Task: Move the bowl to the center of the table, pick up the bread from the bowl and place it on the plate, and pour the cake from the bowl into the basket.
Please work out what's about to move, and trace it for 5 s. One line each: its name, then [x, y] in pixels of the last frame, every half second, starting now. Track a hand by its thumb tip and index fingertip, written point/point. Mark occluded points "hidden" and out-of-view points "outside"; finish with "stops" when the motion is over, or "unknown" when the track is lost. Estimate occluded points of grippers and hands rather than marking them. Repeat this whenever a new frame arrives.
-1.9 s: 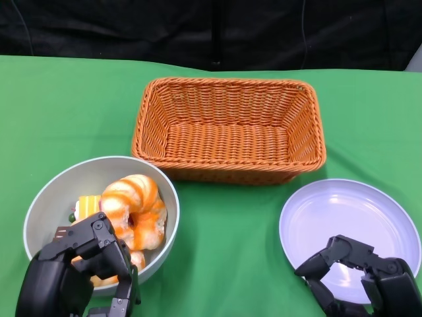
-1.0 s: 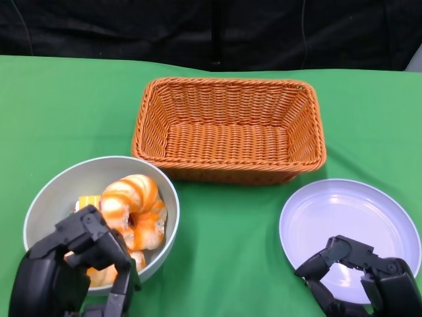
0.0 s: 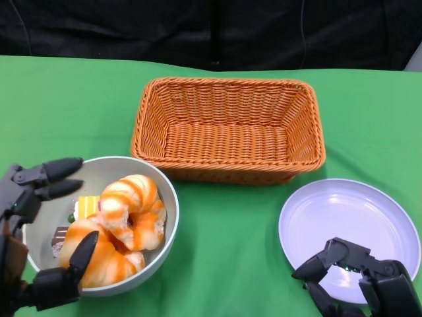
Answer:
grey bowl: [102, 226] [102, 226] [102, 226] [102, 226] [106, 225] [121, 227] [152, 229] [177, 231] [196, 232] [203, 232] [205, 233]
ring-shaped bread: [134, 212] [134, 212] [134, 212] [134, 212] [138, 211] [152, 212] [180, 214] [204, 215] [221, 216] [227, 217] [228, 218]
ring-shaped bread: [101, 252] [101, 252] [101, 252] [101, 252] [106, 251] [123, 253] [155, 255] [181, 256] [199, 257] [207, 258] [209, 258]
yellow striped cake slice: [88, 211] [88, 211] [88, 211] [88, 211] [91, 210] [103, 213] [130, 215] [152, 217] [168, 218] [175, 218] [176, 218]
chocolate cake slice: [67, 241] [67, 241] [67, 241] [67, 241] [71, 241] [85, 245] [116, 247] [141, 248] [158, 250] [165, 251] [167, 251]
purple striped cake slice: hidden hidden hidden hidden [111, 209] [123, 210] [151, 212] [174, 213] [191, 214] [197, 214] [198, 214]
pink cake slice: hidden hidden hidden hidden hidden [107, 275] [134, 276] [158, 277] [176, 278] [183, 278] [185, 279]
left robot hand: [96, 232] [87, 228] [40, 195] [10, 176] [17, 173] [28, 186] [49, 190] [72, 191] [96, 191] [109, 195] [114, 197]
right robot hand: [306, 282]/[292, 275] [307, 283]/[293, 275] [306, 282]/[292, 275] [306, 283]/[292, 276] [306, 283]/[292, 276] [306, 283]/[292, 277] [302, 275]/[287, 251] [285, 263]/[270, 222] [260, 250]/[245, 195] [232, 238]/[216, 177] [218, 232]/[201, 176]

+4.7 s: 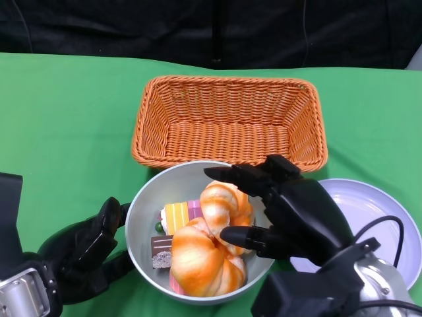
grey bowl: [204, 232] [206, 233] [208, 233] [206, 237] [198, 247] [196, 251] stops
ring-shaped bread: [228, 217] [229, 219] [230, 221] [232, 226] [230, 225] [224, 206] [231, 186] [241, 215] [234, 267] stops
ring-shaped bread: [207, 258] [210, 258] [213, 259] [205, 263] [174, 266] [168, 265] [183, 278] [187, 278] stops
yellow striped cake slice: [175, 218] [177, 218] [178, 219] [182, 219] [190, 218] [193, 221] [193, 223] [196, 223] stops
chocolate cake slice: [166, 251] [168, 252] [170, 252] [168, 250] [160, 241] stops
purple striped cake slice: [197, 214] [199, 214] [200, 215] [203, 218] [208, 233] [214, 248] [217, 242] [217, 238] stops
pink cake slice: [183, 279] [186, 279] [188, 280] [187, 282] hidden [176, 285] [160, 275] stops
left robot hand: [113, 197] [115, 197] [117, 197] [118, 197] [114, 199] [115, 201] [115, 201] [117, 201] stops
right robot hand: [220, 234]/[204, 171] [216, 231]/[200, 179] [211, 228]/[196, 188] [213, 224]/[204, 208] [215, 211]/[206, 203] [216, 191]/[204, 185] [236, 165]/[222, 162] [281, 149]/[263, 155] [318, 166]/[297, 167] [291, 197]/[260, 181] [265, 229]/[223, 195]

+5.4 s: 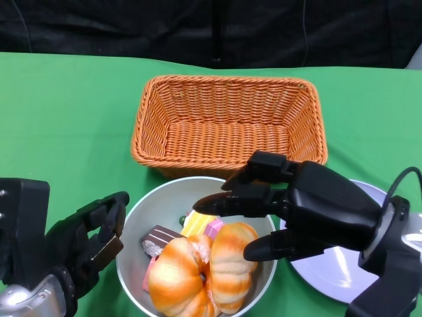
ring-shaped bread: [234, 267] [234, 267] [234, 267] [234, 267] [231, 266] [228, 265] [224, 265] [222, 266] [224, 266] [222, 258] [226, 229]
ring-shaped bread: [187, 278] [187, 278] [187, 278] [187, 278] [187, 278] [187, 278] [185, 279] [183, 279] [181, 267] stops
yellow striped cake slice: [198, 223] [198, 223] [198, 223] [198, 223] [198, 223] [198, 223] [197, 223] [196, 223] [223, 225] [226, 225] hidden
chocolate cake slice: [162, 242] [162, 242] [162, 242] [162, 242] [162, 242] [162, 242] [161, 242] [160, 241] [184, 222] stops
right robot hand: [244, 254]/[193, 207] [243, 275]/[183, 237] [248, 283]/[184, 245] [254, 289]/[187, 248] [254, 297]/[189, 258] [246, 290]/[186, 255] [234, 286]/[177, 253] [229, 285]/[177, 256] [220, 278]/[215, 275] [222, 269]/[217, 267] [233, 239]/[230, 235]

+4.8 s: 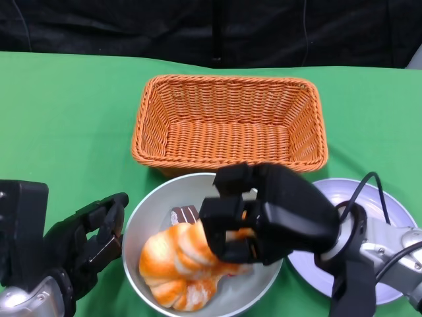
ring-shaped bread: [218, 244] [239, 207] [301, 179] [345, 187] [348, 214] [340, 194] [342, 194] [343, 193] [341, 191] stops
right robot hand: [221, 255]/[216, 252] [251, 215]/[251, 211] [316, 181]/[316, 176] [353, 178]/[351, 173] [348, 198]/[338, 190] [344, 217]/[328, 165] [330, 217]/[317, 145] [316, 218]/[307, 125] [314, 214]/[303, 126] [328, 228]/[315, 153] [338, 241]/[320, 175]

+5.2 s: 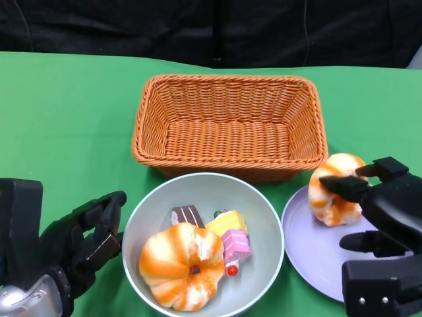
ring-shaped bread: [181, 267] [181, 267] [181, 267] [181, 267] [181, 267] [181, 267] [181, 267] [181, 268] [181, 269] [184, 272] [190, 267]
left robot hand: [116, 201] [117, 202] [117, 202] [120, 201] [123, 201] [122, 201] [121, 201] [121, 201] [114, 188] [109, 184] [105, 184]
right robot hand: [340, 243]/[319, 179] [338, 271]/[316, 229] [322, 266]/[297, 221] [280, 267]/[250, 218] [230, 266]/[196, 212] [208, 275]/[177, 222] [190, 270]/[161, 215] [186, 275]/[156, 221] [189, 288]/[157, 229] [189, 282]/[168, 249] [194, 273]/[182, 260]

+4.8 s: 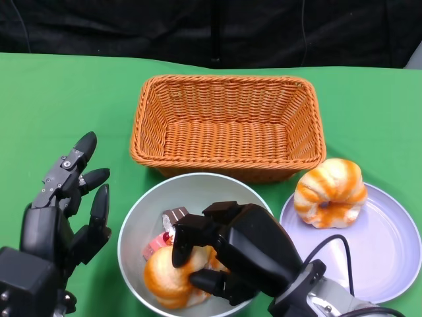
ring-shaped bread: [187, 273] [194, 259] [200, 245] [223, 232] [259, 216] [300, 204] [340, 222] [344, 234] [341, 241] [340, 238] [338, 238]
pink cake slice: [162, 254] [164, 259] [167, 265] stops
left robot hand: [106, 184] [105, 184] [103, 183] [102, 183] [102, 184] [101, 183] [99, 183] [99, 182] [100, 182] [102, 188] [112, 219]
right robot hand: [189, 278]/[176, 265] [199, 266]/[188, 254] [209, 255]/[200, 242] [235, 241]/[227, 228] [274, 225]/[266, 211] [319, 214]/[312, 198] [353, 229]/[345, 211] [357, 240]/[345, 210] [353, 248]/[339, 198] [348, 253]/[344, 171] [345, 259]/[344, 171]

